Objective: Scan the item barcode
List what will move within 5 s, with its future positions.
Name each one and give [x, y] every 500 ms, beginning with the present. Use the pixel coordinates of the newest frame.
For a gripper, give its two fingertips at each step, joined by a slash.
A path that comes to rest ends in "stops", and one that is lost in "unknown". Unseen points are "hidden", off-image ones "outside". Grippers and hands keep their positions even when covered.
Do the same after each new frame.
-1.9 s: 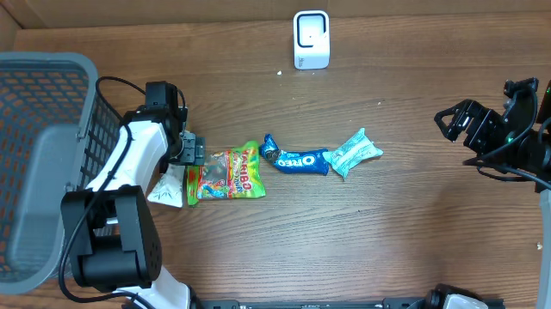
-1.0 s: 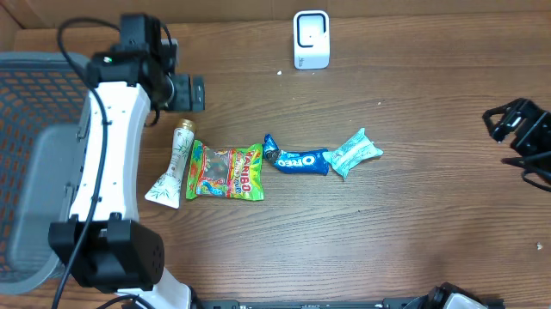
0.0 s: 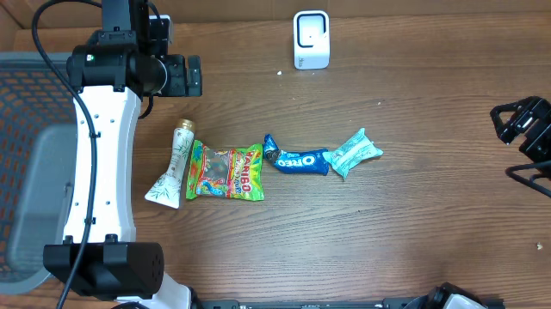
robot's right gripper: [492, 111]/[531, 142] [492, 111]/[530, 141] [493, 106]/[531, 135] [440, 115]/[473, 133] [399, 144]/[430, 157] [399, 142]/[430, 155] [399, 141]/[430, 153] [399, 141]/[430, 153] [400, 137]/[430, 149] [377, 119]/[411, 125] [376, 122]/[410, 128]

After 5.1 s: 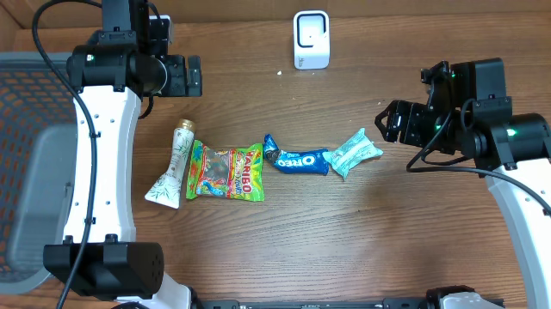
light teal packet: [353, 154] [353, 154] [353, 154] [353, 154] [352, 154] [351, 155] [350, 156] [351, 157] [340, 154] [333, 137] [353, 110]
robot's right gripper: [376, 122]/[410, 128] [376, 124]/[410, 129] [363, 119]/[395, 126] [345, 131]/[377, 148] [349, 145]/[371, 160] [355, 151]/[363, 157] [356, 152]/[356, 152] [354, 152]/[356, 152] [343, 157]/[343, 157] [337, 134]/[338, 134] [363, 101]/[363, 101]

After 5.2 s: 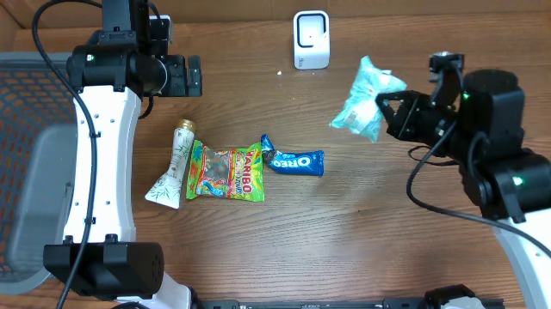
light teal packet: [368, 100] [352, 98] [323, 33] [317, 14] [314, 13] [314, 12] [323, 28] [343, 56] [355, 71] [354, 72] [360, 78]
robot's right gripper: [379, 99]/[379, 99] [361, 100]/[361, 100] [326, 44]/[326, 44] outside [312, 8]/[312, 8] [309, 7]/[309, 7] [315, 17]/[315, 17] [344, 45]/[344, 45] [346, 47]/[384, 48] [341, 69]/[368, 62] [355, 80]/[359, 79]

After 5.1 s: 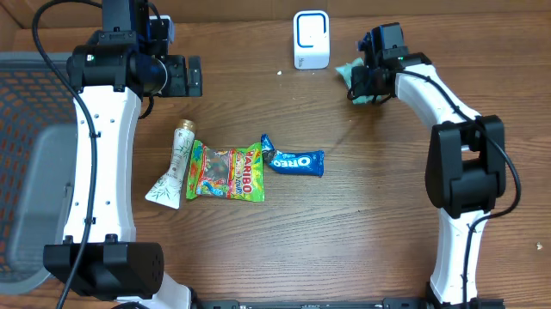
light teal packet: [362, 79] [423, 128] [441, 138] stops
robot's right gripper: [358, 86]/[362, 86] [414, 132]/[424, 135] [423, 128]/[442, 136] [379, 106]/[403, 113] [303, 158]/[325, 151] [295, 175]/[315, 162] [300, 184]/[319, 170] [302, 174]/[317, 160] [289, 162]/[308, 145] [298, 153]/[319, 138] [297, 153]/[318, 139]

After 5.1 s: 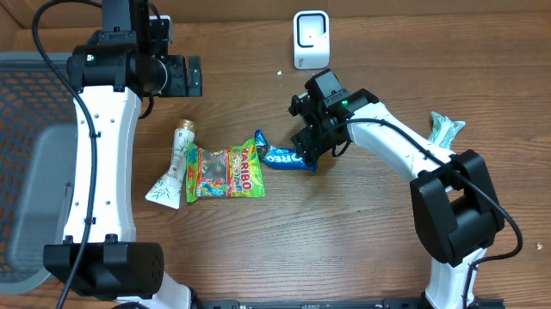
blue Oreo pack: [285, 155] [285, 155] [285, 155] [285, 155] [300, 148] [314, 141] [348, 129] [349, 128] [350, 128] [347, 129] [340, 122]
robot's right gripper: [297, 153]/[318, 139] [297, 154]/[318, 139] [298, 153]/[321, 135] [282, 164]/[300, 143] [292, 159]/[296, 155] [328, 149]/[329, 149] [358, 140]/[358, 140] [358, 139]/[358, 139] [358, 139]/[358, 139] [356, 140]/[357, 140] [349, 132]/[350, 133]

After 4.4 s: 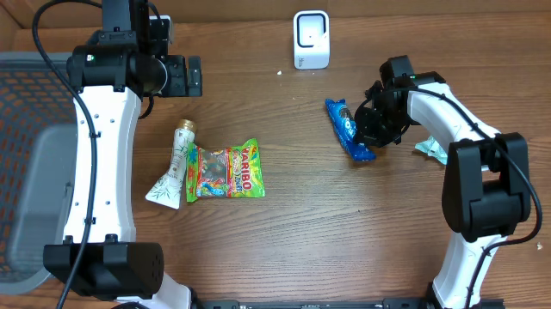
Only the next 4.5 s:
blue Oreo pack: [349, 130] [343, 123] [326, 121] [328, 114] [321, 142] [319, 155] [317, 156] [315, 154] [315, 148] [317, 136]
robot's right gripper: [356, 141]/[357, 141] [352, 133]/[353, 133] [334, 133]/[335, 133] [340, 123]/[340, 123] [330, 141]/[332, 140] [316, 149]/[334, 142] [302, 152]/[317, 140] [306, 157]/[320, 145] [317, 154]/[318, 154] [310, 126]/[310, 126]

